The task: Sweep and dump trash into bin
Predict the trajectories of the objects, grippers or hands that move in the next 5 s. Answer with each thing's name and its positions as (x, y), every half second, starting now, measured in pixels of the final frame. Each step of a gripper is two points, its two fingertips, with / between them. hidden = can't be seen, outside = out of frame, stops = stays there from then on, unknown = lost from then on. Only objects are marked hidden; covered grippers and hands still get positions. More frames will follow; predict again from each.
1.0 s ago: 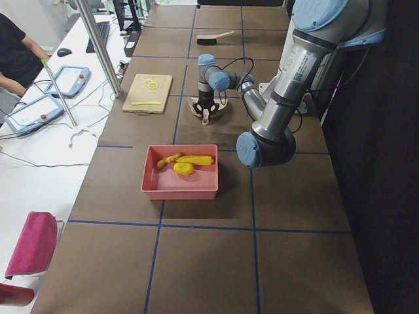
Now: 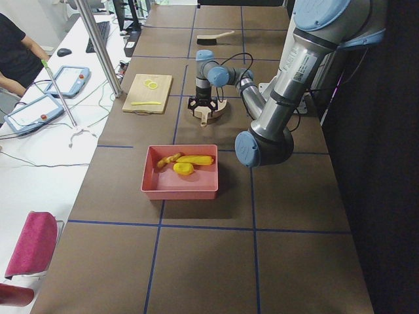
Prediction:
robot's left gripper: (195, 115)/(211, 116) (188, 106)/(205, 106) (177, 117)/(192, 111) (175, 158)/(186, 144) (176, 215)/(185, 194) (178, 223)/(182, 200) (179, 225)/(181, 202) (183, 235)/(186, 211) stops
robot's right gripper: (200, 8)/(200, 3) (199, 6)/(199, 1) (199, 3)/outside outside outside outside outside outside outside outside outside

